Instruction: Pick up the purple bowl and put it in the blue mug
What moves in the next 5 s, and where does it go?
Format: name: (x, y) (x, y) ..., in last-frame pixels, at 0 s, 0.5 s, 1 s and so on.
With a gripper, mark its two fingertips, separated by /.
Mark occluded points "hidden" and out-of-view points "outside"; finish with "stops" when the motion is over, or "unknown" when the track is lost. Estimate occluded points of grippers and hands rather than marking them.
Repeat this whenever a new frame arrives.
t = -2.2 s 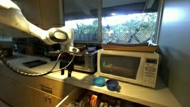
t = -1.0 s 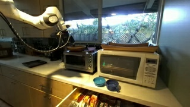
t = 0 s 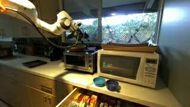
purple bowl: (91, 48) (91, 48) (91, 48) (91, 48) (91, 48) (91, 48) (92, 48) (92, 48) (92, 45) (89, 39) (86, 40)
gripper: (89, 41)/(83, 43) (90, 41)/(84, 43) (94, 42)/(87, 46) (95, 42)/(89, 46) (91, 44)/(85, 48) (91, 45)/(86, 49) (92, 46)/(88, 50) (90, 48)/(89, 49) (90, 48)/(90, 48) (85, 39)/(85, 40) (81, 35)/(81, 35)

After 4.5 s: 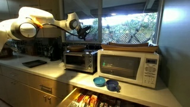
purple bowl: (89, 39) (87, 40) (87, 45) (92, 57) (97, 66) (102, 70) (105, 72) (104, 74) (103, 76) (105, 77) (108, 78)
gripper: (85, 40)/(85, 40) (81, 35)/(81, 35) (83, 46)/(82, 46) (84, 52)/(84, 52) (92, 69)/(92, 69) (95, 71)/(94, 71) (100, 72)/(99, 72) (98, 75)/(98, 76) (97, 76)/(97, 76) (98, 76)/(98, 76) (103, 78)/(103, 78)

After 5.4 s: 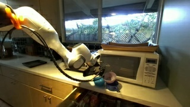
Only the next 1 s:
purple bowl: (110, 77) (114, 80) (113, 80)
gripper: (103, 77)/(103, 77) (108, 79)/(107, 79) (107, 78)/(107, 78)

